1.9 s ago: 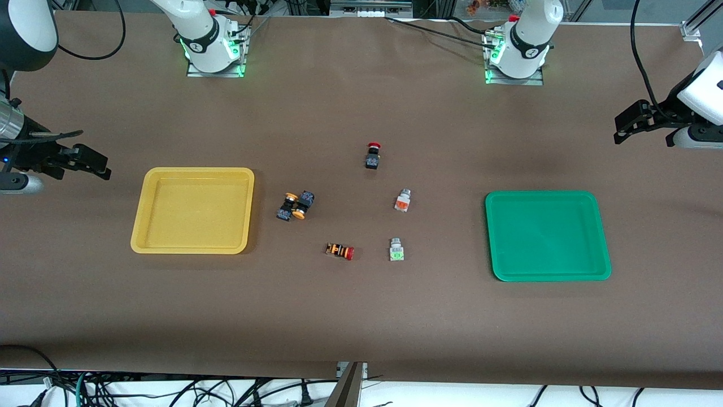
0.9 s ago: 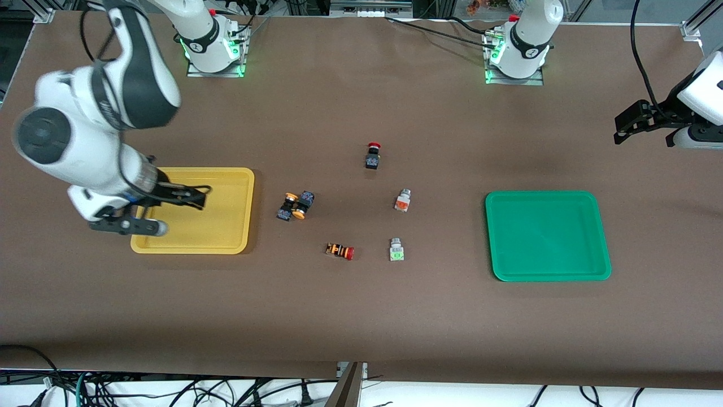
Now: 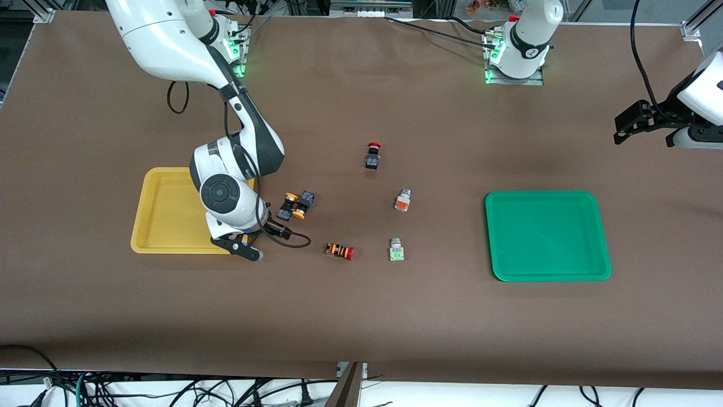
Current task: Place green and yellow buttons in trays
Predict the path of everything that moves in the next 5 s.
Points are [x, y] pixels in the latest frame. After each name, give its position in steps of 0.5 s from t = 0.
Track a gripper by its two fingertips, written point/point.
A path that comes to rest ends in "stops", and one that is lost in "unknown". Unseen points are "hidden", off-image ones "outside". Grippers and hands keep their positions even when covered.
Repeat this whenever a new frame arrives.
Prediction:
black button with yellow cap: [287, 207] [287, 207] [288, 207] [289, 207] [283, 211] [226, 215] [197, 215] [184, 214] [183, 215] hidden [183, 215]
robot's left gripper: [617, 140]/[665, 142] [617, 140]/[665, 142] [617, 140]/[665, 142] [617, 140]/[665, 142] [616, 140]/[664, 142] [616, 140]/[664, 142] [616, 140]/[664, 142] [614, 140]/[662, 142] [611, 141]/[659, 143] [544, 179]/[583, 187] [462, 217]/[495, 225]
robot's right gripper: [254, 222]/[282, 234] [267, 221]/[292, 235] [275, 214]/[297, 226] [282, 214]/[294, 222] [276, 217]/[288, 223] [217, 226]/[230, 230] [183, 223]/[197, 225] [164, 220]/[187, 222] [180, 219]/[208, 226] [248, 212]/[275, 225] [287, 210]/[310, 227]

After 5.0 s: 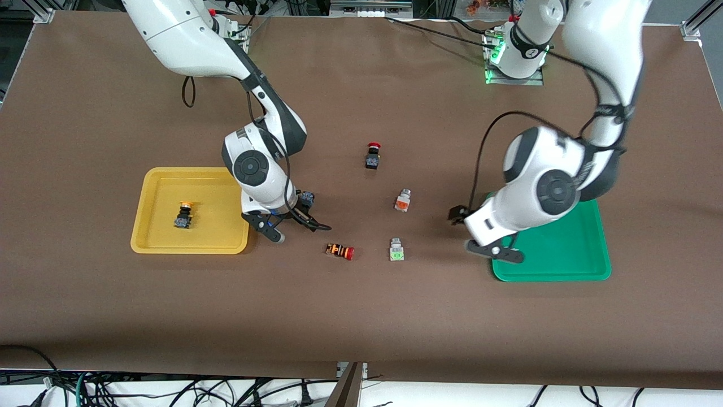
black button with yellow cap: [304, 205] [305, 205] [309, 202] [273, 206] [236, 209] [208, 211] stops
white and green button: [396, 250] [396, 250] [396, 250] hidden hidden hidden hidden hidden [524, 239] stops
robot's left gripper: [454, 221]/[487, 230] [394, 246]/[423, 249] [386, 247]/[415, 250] [386, 251]/[407, 252] [424, 256]/[438, 258] [502, 248]/[516, 252] [514, 239]/[532, 245] [454, 224]/[486, 230] [400, 205]/[429, 212] [390, 199]/[416, 206] [413, 203]/[425, 206]
robot's right gripper: [289, 210]/[311, 227] [296, 207]/[314, 221] [300, 212]/[310, 219] [253, 226]/[265, 231] [200, 226]/[213, 228] [195, 223]/[217, 226] [164, 224]/[196, 229] [111, 215]/[148, 220] [44, 183]/[87, 187] [29, 175]/[73, 178] [22, 169]/[68, 172]

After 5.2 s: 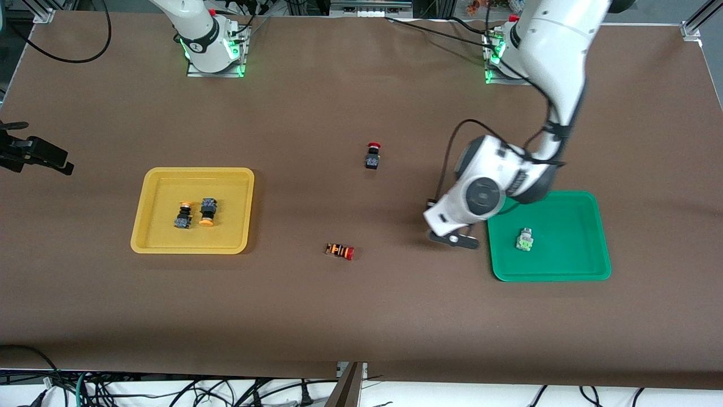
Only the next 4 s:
robot's left gripper: [441, 211]/[454, 214] [538, 228]/[552, 233] [547, 230]/[562, 237] [541, 228]/[569, 242] [542, 230]/[571, 244] [567, 231]/[605, 243] [586, 208]/[631, 210] [588, 182]/[636, 181] [590, 170]/[637, 169]
robot's right gripper: [24, 168]/[70, 171] [31, 168]/[77, 170] [31, 173]/[76, 175] [29, 175]/[75, 177] [16, 173]/[64, 175] [10, 172]/[59, 174] [14, 178]/[61, 180] [25, 192]/[72, 194] [27, 191]/[74, 194]

